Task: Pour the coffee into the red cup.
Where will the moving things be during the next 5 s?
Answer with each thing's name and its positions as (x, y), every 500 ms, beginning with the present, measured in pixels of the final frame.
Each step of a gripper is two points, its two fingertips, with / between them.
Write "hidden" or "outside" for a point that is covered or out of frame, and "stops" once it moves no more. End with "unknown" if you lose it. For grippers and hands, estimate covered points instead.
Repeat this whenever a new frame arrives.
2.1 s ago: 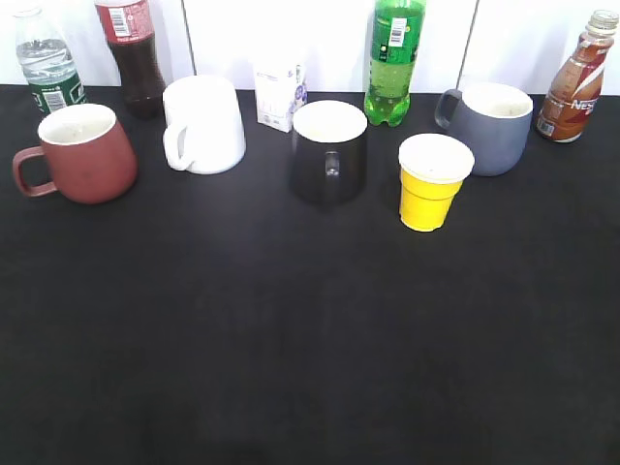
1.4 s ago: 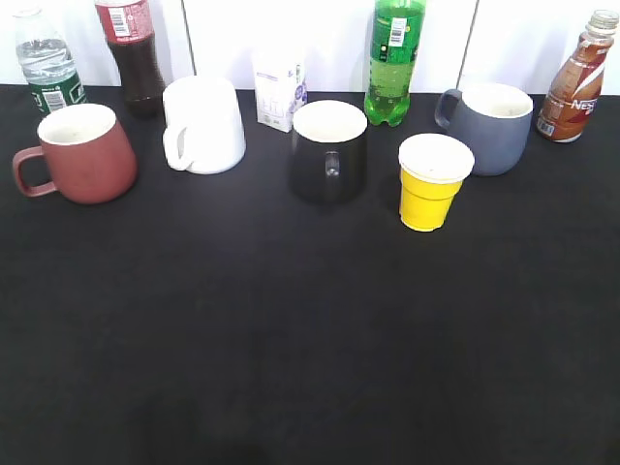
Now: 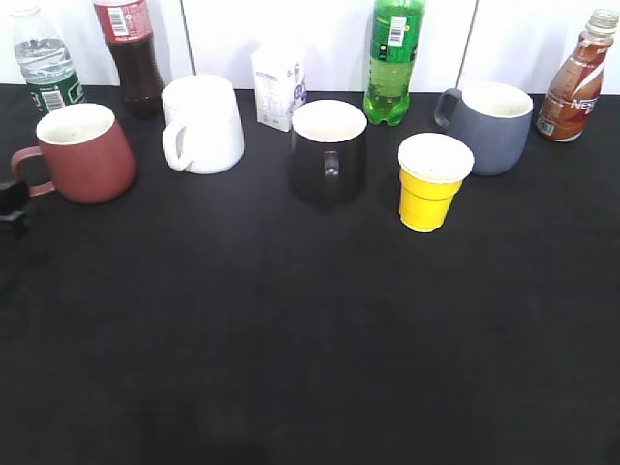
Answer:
red mug: (83, 154) (86, 151) (88, 148) (87, 146) (85, 156) (153, 187) stops
robot's left gripper: outside/(24, 192) (6, 174)/(39, 173) (29, 153)/(46, 153) (32, 128)/(35, 129) (44, 123)/(47, 125) (112, 144)/(115, 147) stops
robot's right gripper: outside outside outside outside outside outside outside (603, 106)/outside (563, 104)/(611, 102) (549, 99)/(590, 96) (573, 52)/(618, 46)

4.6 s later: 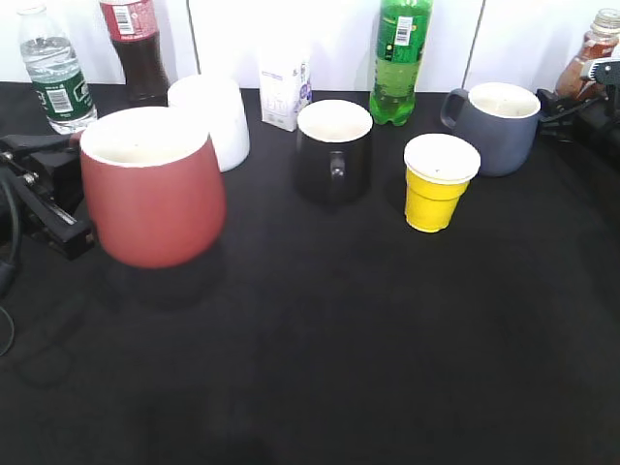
red mug: (152, 186) (153, 187) (155, 192) (162, 199) (182, 217) (187, 227) stops
brown Nescafe coffee bottle: (583, 81) hidden hidden (310, 49) (276, 86) (275, 92) (278, 85) (282, 77) (283, 73) stops
robot's left gripper: (110, 143)/(113, 145) (110, 144)/(114, 146) (116, 139)/(119, 142) (122, 144)/(126, 147) (150, 156)/(154, 159) (156, 161)/(159, 165) stops
robot's right gripper: (546, 98)/(585, 94) (599, 10)/outside outside (271, 132)/(309, 89) (280, 141)/(299, 77) (287, 118)/(293, 48) (295, 96)/(298, 26) (297, 82)/(297, 12) (299, 77)/(298, 7) stops

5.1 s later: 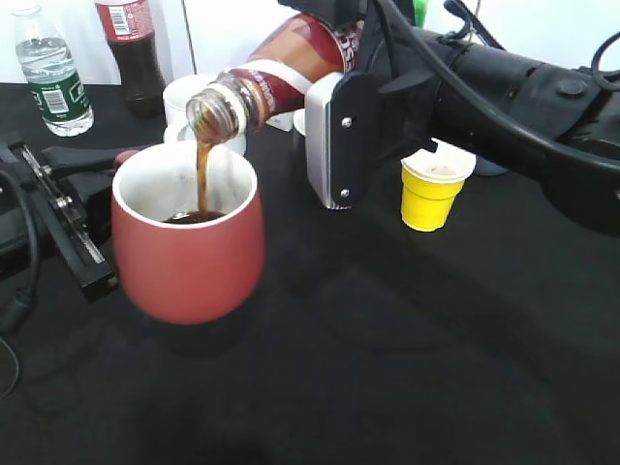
red mug: (187, 232) (188, 232) (188, 233) (188, 234) (188, 234) (142, 190) (65, 117) (51, 107) (78, 128) (89, 137) (88, 138)
brown Nescafe coffee bottle: (283, 71) (283, 71) (283, 73) (283, 73) (282, 66) (292, 49) (311, 26) (319, 17) (319, 17) (319, 17) (321, 23)
robot's left gripper: (158, 160)/(161, 164) (158, 161)/(162, 164) (159, 161)/(162, 165) (159, 161)/(162, 165) (159, 162)/(162, 165) (156, 159)/(160, 162) (51, 102)/(56, 103) (1, 98)/(6, 98) (47, 121)/(52, 122) (44, 122)/(62, 125) (18, 150)/(38, 152)
robot's right gripper: (298, 70)/outside (299, 70)/outside (299, 70)/outside (299, 69)/outside (298, 68)/outside (286, 70)/outside (272, 54)/(321, 17) stops

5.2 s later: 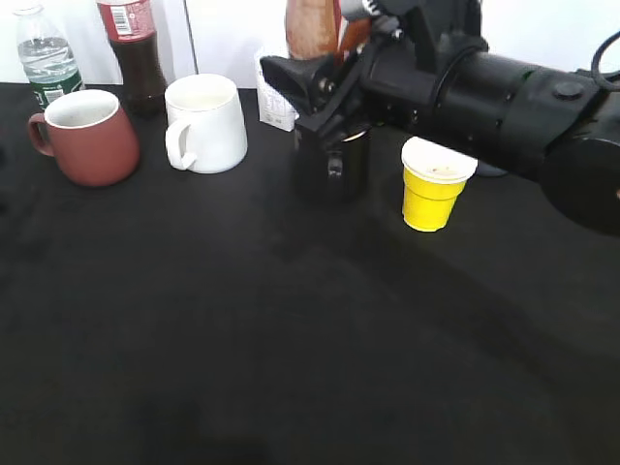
brown Nescafe coffee bottle: (323, 26) (436, 24) (550, 21) (604, 34) (579, 68) (569, 79) stops
robot's left gripper: outside/(0, 153) outside outside outside outside outside outside outside outside outside outside
robot's right gripper: (276, 66)/(324, 34) outside (616, 16)/outside (559, 67)/(600, 61) (535, 99)/(573, 90) (538, 105)/(581, 94) (561, 113)/(608, 104) (506, 167)/(565, 141) (503, 212)/(565, 182) outside outside

